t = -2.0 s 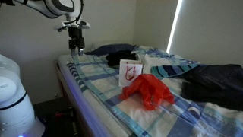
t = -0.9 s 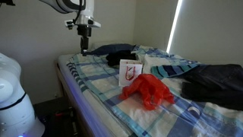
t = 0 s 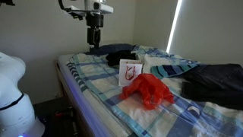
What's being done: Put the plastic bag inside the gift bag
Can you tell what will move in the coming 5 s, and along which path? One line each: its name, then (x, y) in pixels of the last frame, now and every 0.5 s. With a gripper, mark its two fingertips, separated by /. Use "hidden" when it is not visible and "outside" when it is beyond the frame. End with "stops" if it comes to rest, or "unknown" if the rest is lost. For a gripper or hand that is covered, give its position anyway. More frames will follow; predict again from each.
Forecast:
red plastic bag: (148, 91) (148, 91) (148, 91) (148, 91) (148, 91) (148, 91) (148, 91) (148, 91) (148, 90) (150, 89) (154, 89)
gripper: (93, 53)/(97, 50) (93, 54)/(98, 51) (100, 58)/(99, 56) (115, 72)/(108, 69) (118, 73)/(111, 70) (126, 80)/(115, 77) (131, 82)/(118, 80) (134, 81)/(121, 80) (143, 83)/(131, 81) (151, 84)/(138, 82) (153, 89)/(140, 85)

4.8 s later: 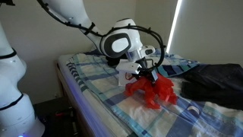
red plastic bag: (153, 89) (156, 88) (159, 88) (166, 65) (157, 44) (145, 43) (135, 49) (132, 53) (132, 56) (133, 59) (133, 60)
gripper: (154, 86)/(141, 83) (150, 93)/(140, 89) (153, 87)/(150, 86) (162, 65)/(161, 65) (152, 44)/(151, 44) (136, 44)/(136, 44) (130, 50)/(130, 50) (127, 54)/(126, 54) (126, 59)/(125, 59) (127, 62)/(127, 62) (128, 66)/(127, 66)

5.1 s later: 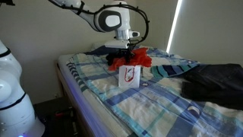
red plastic bag: (133, 60) (132, 60) (132, 60) (132, 60) (133, 59) (135, 58) (136, 57) stops
gripper: (127, 67)/(127, 67) (127, 70)/(126, 70) (127, 72)/(127, 71) (128, 74)/(128, 73) (130, 73)/(129, 73) (136, 68)/(128, 67) (138, 63)/(126, 62) (139, 60)/(126, 60) (137, 59)/(125, 59) (136, 57)/(124, 57) (137, 52)/(125, 51)

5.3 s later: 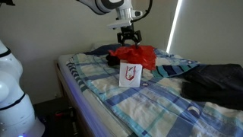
red plastic bag: (136, 56) (136, 56) (136, 56) (136, 56) (137, 57) (137, 59) (135, 60) (132, 61) stops
gripper: (137, 49)/(125, 49) (138, 45)/(128, 46) (138, 43)/(135, 43) (138, 44)/(138, 44) (141, 48)/(141, 48) (138, 51)/(138, 51) (133, 55)/(133, 55) (129, 60)/(129, 60) (129, 64)/(129, 64) (130, 70)/(130, 70) (130, 73)/(130, 73)

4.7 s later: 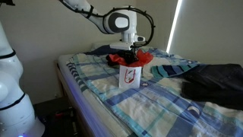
gripper: (130, 71)/(130, 71) (130, 73)/(130, 73) (132, 70)/(131, 70) (136, 62)/(128, 61) (136, 55)/(128, 55) (135, 54)/(129, 54) (132, 54)/(132, 54) (132, 58)/(132, 58) (132, 70)/(131, 70) (131, 72)/(131, 72) (133, 68)/(132, 68)

